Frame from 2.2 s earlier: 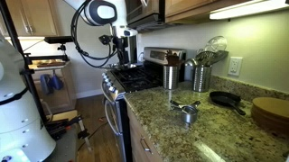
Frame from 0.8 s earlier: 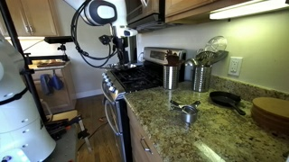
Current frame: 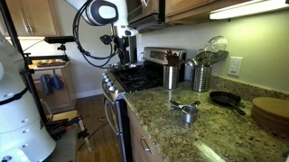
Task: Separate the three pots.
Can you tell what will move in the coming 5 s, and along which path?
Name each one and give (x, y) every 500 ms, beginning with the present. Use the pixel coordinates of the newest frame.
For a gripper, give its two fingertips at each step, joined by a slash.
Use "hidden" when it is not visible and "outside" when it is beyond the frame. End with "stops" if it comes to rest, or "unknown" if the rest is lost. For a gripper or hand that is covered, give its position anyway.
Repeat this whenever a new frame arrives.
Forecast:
gripper: (127, 69)/(123, 64) (137, 71)/(133, 68) (141, 76)/(140, 73) (143, 81)/(147, 77) (144, 87)/(154, 84) (150, 93)/(163, 89) (161, 98)/(173, 92) (167, 102)/(177, 94) (168, 106)/(177, 97) (169, 110)/(178, 101) (170, 113)/(175, 107)

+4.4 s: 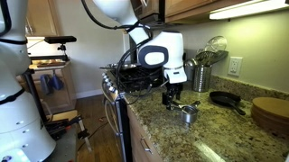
medium steel pot: (188, 111) (188, 111) (188, 111) (188, 111) (188, 111) (189, 112) (191, 113) (189, 110) (187, 107) (184, 102) (182, 99)
small steel pot: (187, 109) (187, 109) (187, 109) (187, 109) (187, 109) (188, 110) (190, 112) (189, 109) (186, 105) (184, 101) (181, 97)
gripper: (169, 109)/(178, 100) (169, 113)/(176, 106) (171, 113)/(177, 106) (172, 110)/(175, 105) (171, 108)/(173, 104) (171, 109)/(173, 107) (174, 111)/(175, 108) (173, 107)/(174, 104) (172, 103)/(173, 101) (170, 99)/(171, 97) (167, 95)/(168, 93)

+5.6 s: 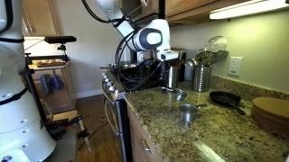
medium steel pot: (178, 95) (175, 97) (172, 101) stops
small steel pot: (178, 93) (175, 96) (172, 99) (169, 99) stops
gripper: (165, 92)/(166, 90) (163, 94)/(163, 92) (160, 97)/(161, 95) (159, 97)/(160, 94) (158, 97)/(160, 91) (157, 99)/(158, 93) (157, 102)/(158, 96) (159, 103)/(159, 96) (159, 105)/(158, 98) (162, 105)/(160, 99) (162, 105)/(160, 99)

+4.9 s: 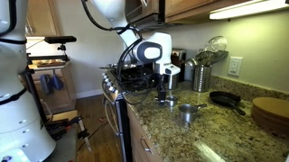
gripper: (162, 105)/(160, 99) (162, 105)/(159, 99) (164, 104)/(157, 97) (166, 105)/(158, 100) (167, 106)/(160, 101) (165, 104)/(162, 102) (165, 104)/(162, 102) (166, 103)/(163, 101) (166, 99)/(163, 97) (161, 99)/(159, 97) (156, 103)/(154, 101)

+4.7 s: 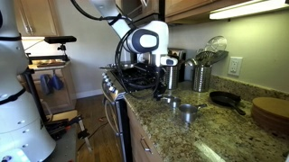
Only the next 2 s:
small steel pot: (168, 99) (164, 104) (162, 107) (159, 108) (157, 108)
gripper: (159, 100)/(156, 98) (154, 105)/(152, 103) (152, 107)/(150, 105) stops

